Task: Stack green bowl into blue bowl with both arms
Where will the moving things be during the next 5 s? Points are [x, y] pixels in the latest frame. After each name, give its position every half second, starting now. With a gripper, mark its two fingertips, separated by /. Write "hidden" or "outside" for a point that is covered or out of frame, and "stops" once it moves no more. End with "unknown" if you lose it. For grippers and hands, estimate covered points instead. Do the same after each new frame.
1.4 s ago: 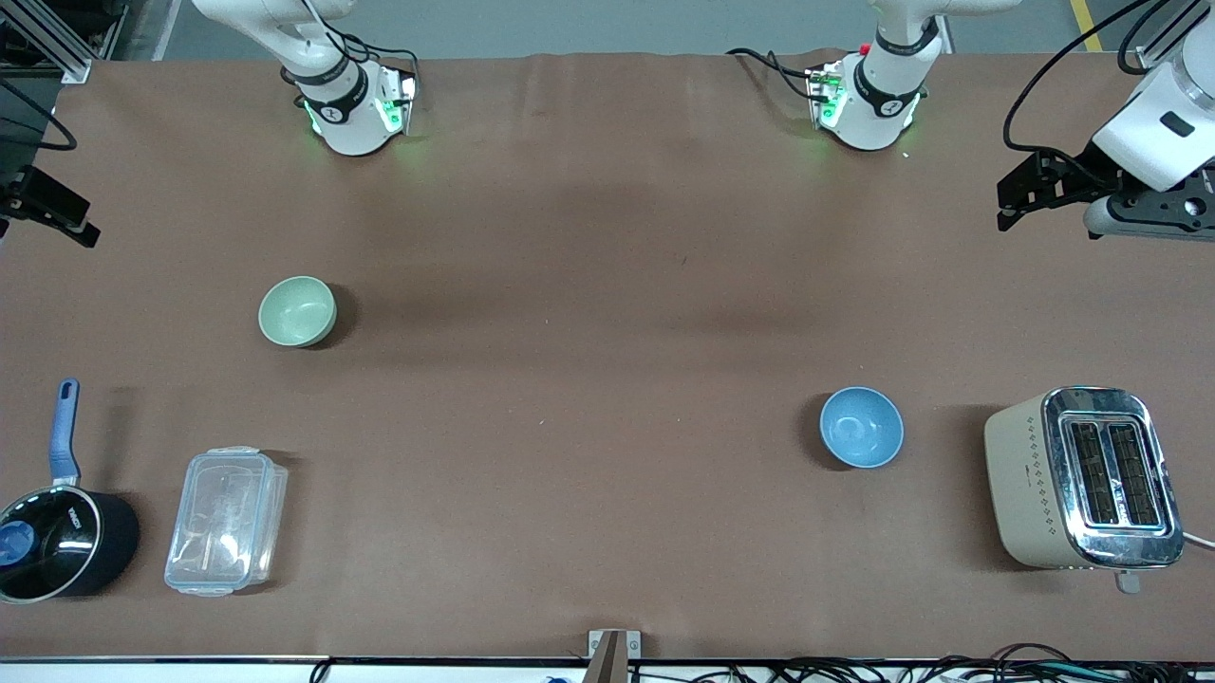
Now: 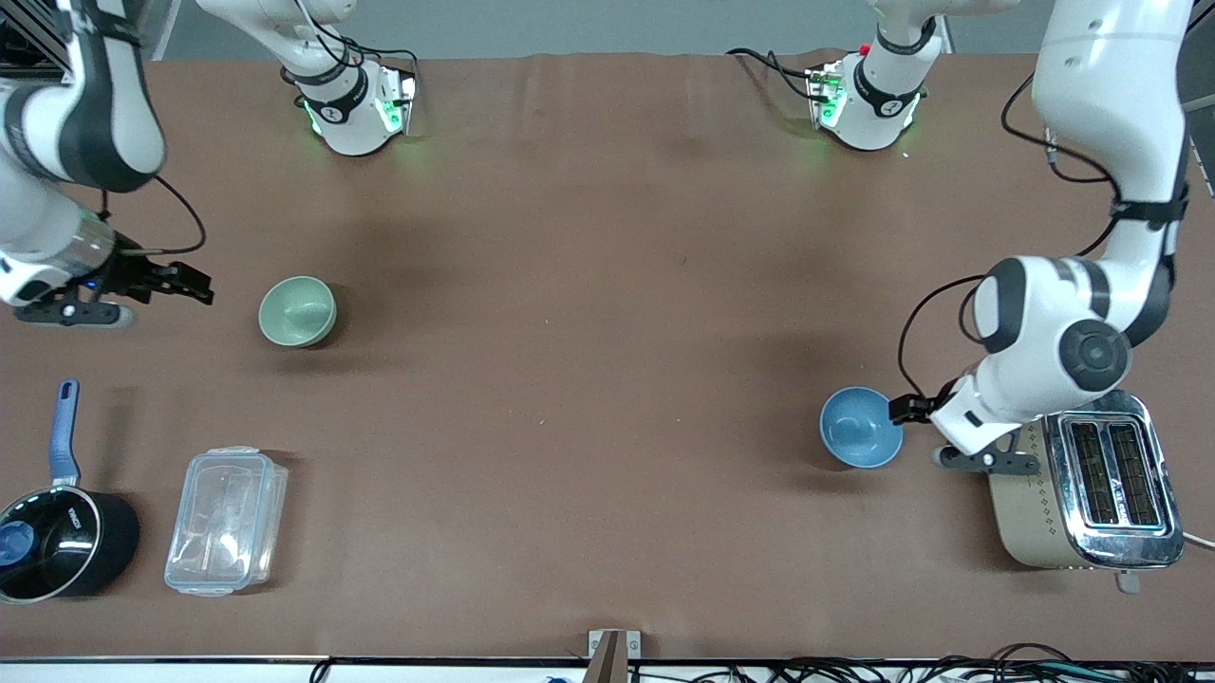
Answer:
green bowl: [296, 311] [296, 311] [282, 318] [269, 325] [307, 329] [408, 329] [509, 330] [559, 347] [598, 361] stops
blue bowl: [862, 427] [858, 426] [771, 405] [684, 384] [629, 370] [614, 367] [598, 364] hidden hidden hidden [598, 364]
robot's left gripper: [899, 420]/[952, 425] [883, 428]/[917, 431] [882, 435]/[885, 435] [761, 412]/[763, 412] [622, 355]/[624, 354] [620, 372]/[635, 369] [731, 414]/[790, 396] [944, 352]/[1023, 341] [1049, 281]/[1137, 283] [1064, 242]/[1151, 244] [1060, 235]/[1147, 237]
robot's right gripper: [149, 297]/[206, 298] [227, 313]/[275, 313] [254, 319]/[279, 319] [253, 319]/[256, 319] [230, 339]/[233, 339] [341, 339]/[345, 340] [474, 324]/[478, 325] [558, 332]/[561, 333] [563, 351]/[567, 352] [562, 350]/[568, 352] [539, 341]/[577, 357]

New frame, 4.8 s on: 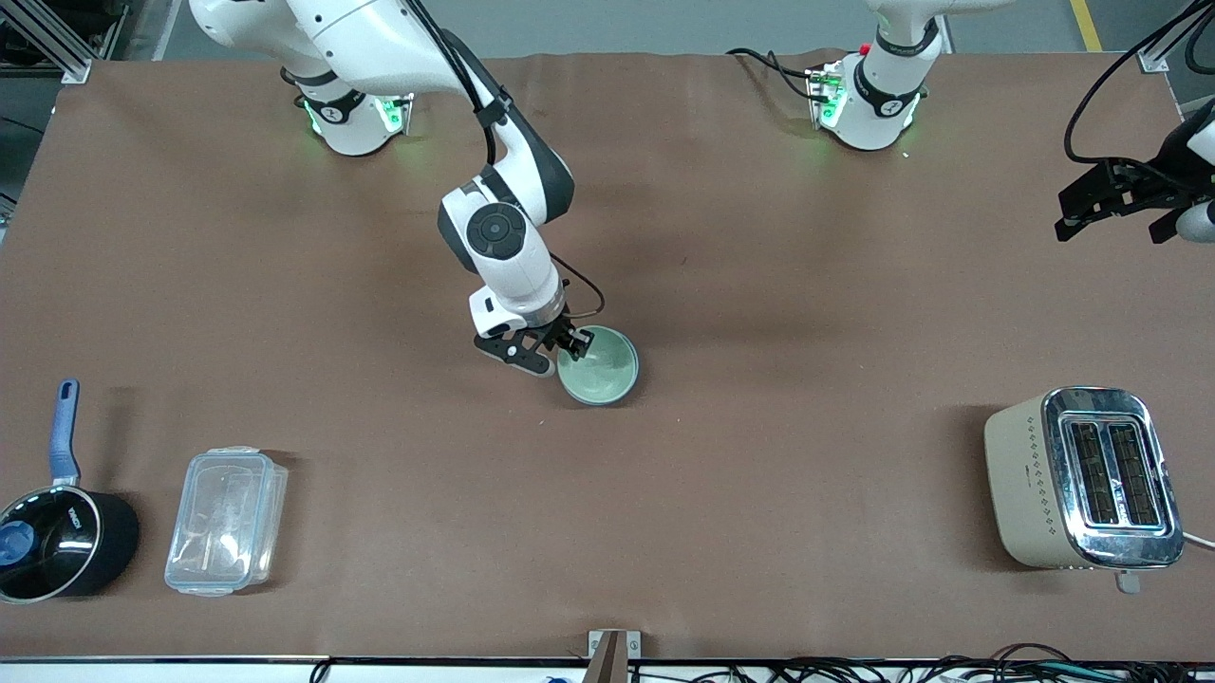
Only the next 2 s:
robot's right gripper: [554, 346]/[577, 355] [442, 339]/[496, 362] [225, 305]/[290, 328] [24, 273]/[105, 290] outside/[63, 267]

